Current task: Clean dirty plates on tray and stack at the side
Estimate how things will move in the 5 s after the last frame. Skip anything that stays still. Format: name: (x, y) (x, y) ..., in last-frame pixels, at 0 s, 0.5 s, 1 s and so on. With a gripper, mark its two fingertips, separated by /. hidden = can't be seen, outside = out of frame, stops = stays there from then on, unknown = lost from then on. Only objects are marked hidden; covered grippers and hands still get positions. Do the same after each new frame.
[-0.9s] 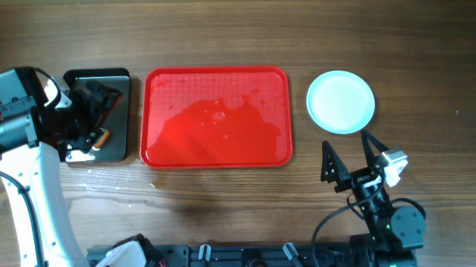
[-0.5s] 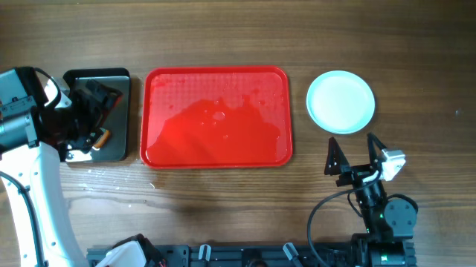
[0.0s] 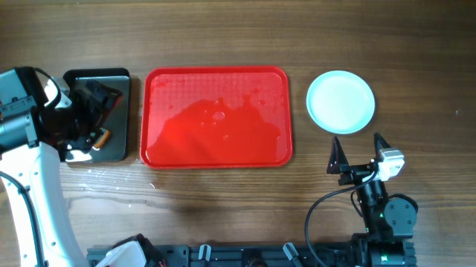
robot's left gripper: (103, 127)/(124, 96) (103, 127)/(124, 96) (103, 127)/(124, 96) (103, 127)/(124, 96) (109, 124)/(136, 96) (142, 132)/(177, 129) (139, 135)/(176, 140) (138, 134)/(174, 141) (128, 144)/(164, 142) stops

